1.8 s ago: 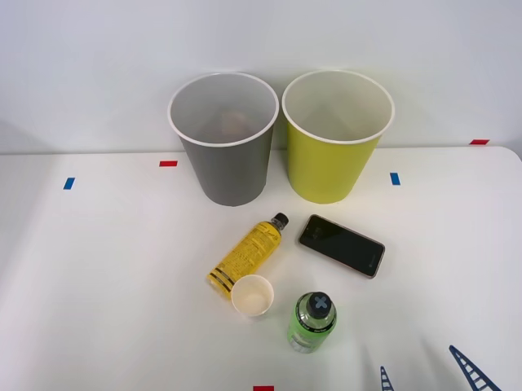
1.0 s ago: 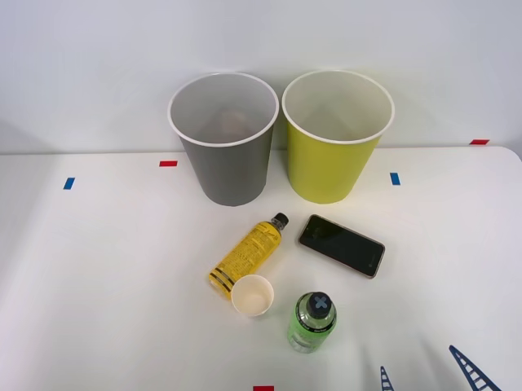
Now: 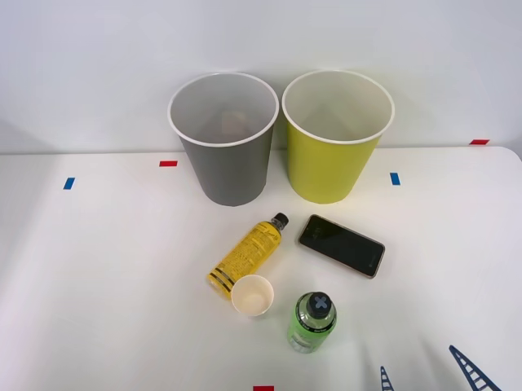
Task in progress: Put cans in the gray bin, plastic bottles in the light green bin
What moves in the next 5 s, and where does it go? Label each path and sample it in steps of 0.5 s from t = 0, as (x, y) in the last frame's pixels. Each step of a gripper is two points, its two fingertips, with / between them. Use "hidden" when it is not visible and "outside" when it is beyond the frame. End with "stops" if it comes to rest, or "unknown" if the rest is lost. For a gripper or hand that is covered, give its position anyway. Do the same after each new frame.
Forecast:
green-labeled plastic bottle: (312, 323) (312, 323) (312, 323) (312, 323) (312, 323) (312, 322) (312, 321) (312, 320) (311, 312) (310, 298) (311, 278)
robot's right gripper: (386, 371)/(450, 352) (386, 371)/(450, 352) (386, 371)/(450, 352) (377, 372)/(439, 350) (359, 371)/(415, 339) (341, 373)/(394, 331) (312, 346)/(360, 305) (290, 319)/(336, 280) (281, 317)/(322, 282) (293, 297)/(302, 290) (291, 265)/(299, 258)

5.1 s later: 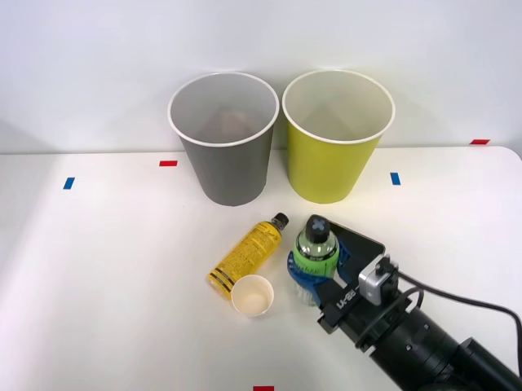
green-labeled plastic bottle: (314, 261) (330, 194) (337, 111) (344, 52) (347, 35) (345, 53) (344, 142) (332, 142) (320, 143) stops
robot's right gripper: (296, 247)/(304, 240) (309, 183)/(319, 177) (315, 89)/(325, 84) (325, 32)/(334, 29) (329, 22)/(338, 19) (320, 24)/(349, 16) (311, 56)/(362, 39) (357, 130)/(411, 113) (392, 213)/(450, 205) (394, 264)/(452, 261) (406, 287)/(467, 286)

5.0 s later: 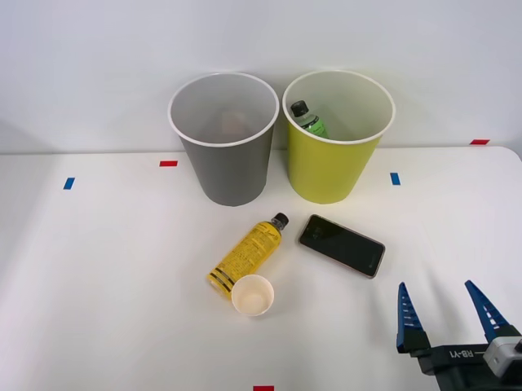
robot's right gripper: (406, 287)/(467, 286) (402, 290)/(463, 288) (406, 321)/(468, 313) (395, 377)/(461, 363) (387, 389)/(452, 373) stops

